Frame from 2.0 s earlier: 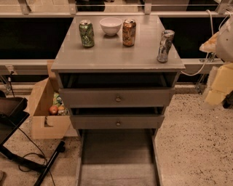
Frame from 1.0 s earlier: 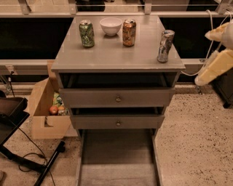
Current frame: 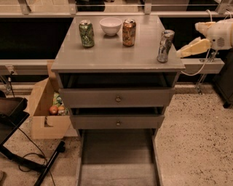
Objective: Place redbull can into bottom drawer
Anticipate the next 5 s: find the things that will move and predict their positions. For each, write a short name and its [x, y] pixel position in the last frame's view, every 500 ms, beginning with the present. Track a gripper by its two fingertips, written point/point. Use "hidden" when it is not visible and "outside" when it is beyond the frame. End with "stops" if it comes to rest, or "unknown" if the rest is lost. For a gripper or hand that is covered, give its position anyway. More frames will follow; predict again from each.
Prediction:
silver Red Bull can: [165, 46] [165, 46] [166, 44] [167, 41] [173, 36] [191, 26] [206, 21] [166, 53] [148, 65] [141, 76] [138, 97]
robot gripper: [177, 54]/[196, 26] [167, 56]/[184, 32] [163, 51]/[178, 34] [163, 43]/[174, 33] [168, 36]/[178, 27] [185, 28]/[199, 14] [198, 26]/[216, 11] [159, 56]/[175, 45] [142, 69]/[156, 57] [136, 80]/[149, 68] [133, 100]/[145, 90]

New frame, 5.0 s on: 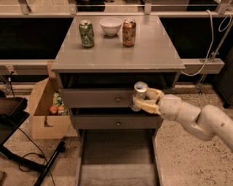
silver Red Bull can: [138, 97] [135, 116] [131, 129] [129, 134] [121, 140] [115, 149] [110, 156] [108, 161] [107, 162] stops
robot gripper: [133, 100]/[145, 90] [131, 120]/[141, 110] [129, 135]/[136, 123] [126, 139]/[132, 128] [119, 145]/[125, 134] [112, 154]/[118, 143] [108, 161]/[112, 150] [106, 165]/[110, 154] [104, 166]/[109, 156] [104, 166]/[108, 155] [103, 166]/[107, 153]

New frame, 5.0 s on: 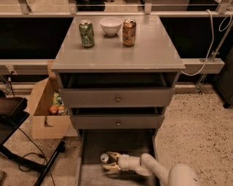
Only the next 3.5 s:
robot gripper: [103, 166]/[107, 153] [105, 174]/[109, 149] [108, 175]/[113, 147] [113, 172]/[119, 145] [119, 167]/[127, 142] [119, 166]/[130, 140] [119, 165]/[131, 138] [125, 164]/[138, 136]

